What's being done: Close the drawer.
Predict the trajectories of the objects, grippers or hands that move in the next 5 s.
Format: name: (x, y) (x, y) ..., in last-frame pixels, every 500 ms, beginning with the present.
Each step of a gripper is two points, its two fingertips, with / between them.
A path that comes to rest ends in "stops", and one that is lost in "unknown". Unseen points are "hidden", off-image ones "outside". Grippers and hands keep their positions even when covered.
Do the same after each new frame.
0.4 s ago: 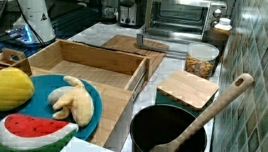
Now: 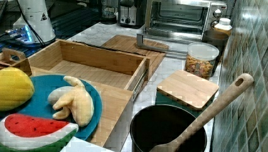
wooden drawer with black handle: (90, 68) (90, 68) (90, 68) (90, 68) (90, 68) (89, 69) (84, 74) (79, 78) (57, 100) hidden hidden
black robot gripper: outside outside (129, 24)/(132, 25) (126, 31)/(130, 31) (122, 42)/(125, 42) (118, 52)/(120, 52) (113, 55)/(115, 56) (107, 59)/(110, 60) (88, 78)/(91, 79) (83, 79)/(86, 80) (77, 80)/(80, 81)

